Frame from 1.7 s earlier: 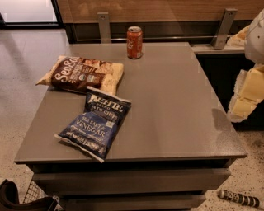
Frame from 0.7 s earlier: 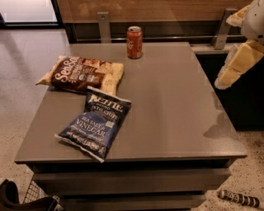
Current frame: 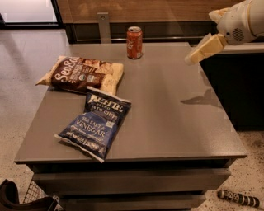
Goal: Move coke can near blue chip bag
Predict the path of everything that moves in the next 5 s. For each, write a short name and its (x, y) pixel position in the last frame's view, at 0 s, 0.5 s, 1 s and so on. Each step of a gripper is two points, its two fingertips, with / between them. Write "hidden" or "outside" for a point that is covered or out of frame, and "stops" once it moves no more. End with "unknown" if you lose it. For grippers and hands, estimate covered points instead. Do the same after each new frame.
robot gripper: (187, 62)/(210, 14) (171, 54)/(197, 13) (165, 51)/(192, 14) (161, 51)/(187, 17) (151, 53)/(178, 24) (146, 52)/(173, 27) (141, 51)/(167, 29) (133, 50)/(158, 28) (125, 47)/(148, 26) (123, 44)/(142, 26) (122, 40)/(134, 28)

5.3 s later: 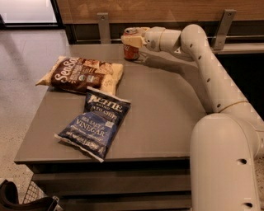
red coke can: (131, 44) (130, 44) (130, 43) (130, 43) (133, 40) (139, 35) (149, 26) (161, 26) (174, 35) (165, 55) (155, 76)
robot gripper: (122, 39)/(130, 30) (121, 39)/(130, 30) (121, 38)/(130, 30) (122, 39)/(130, 30) (124, 36)/(132, 26) (129, 30)/(138, 19) (137, 22)/(148, 8) (149, 22)/(161, 8) (162, 30)/(176, 15) (152, 51)/(166, 35) (142, 73)/(157, 54)

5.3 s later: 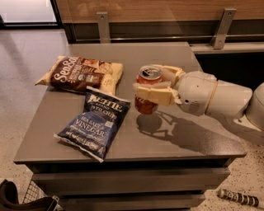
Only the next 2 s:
red coke can: (148, 90) (141, 106) (134, 122) (134, 122) (134, 120)
robot gripper: (135, 88)/(151, 67) (127, 105)/(143, 84) (120, 122)/(136, 100) (118, 123)/(137, 99) (115, 126)/(141, 94)

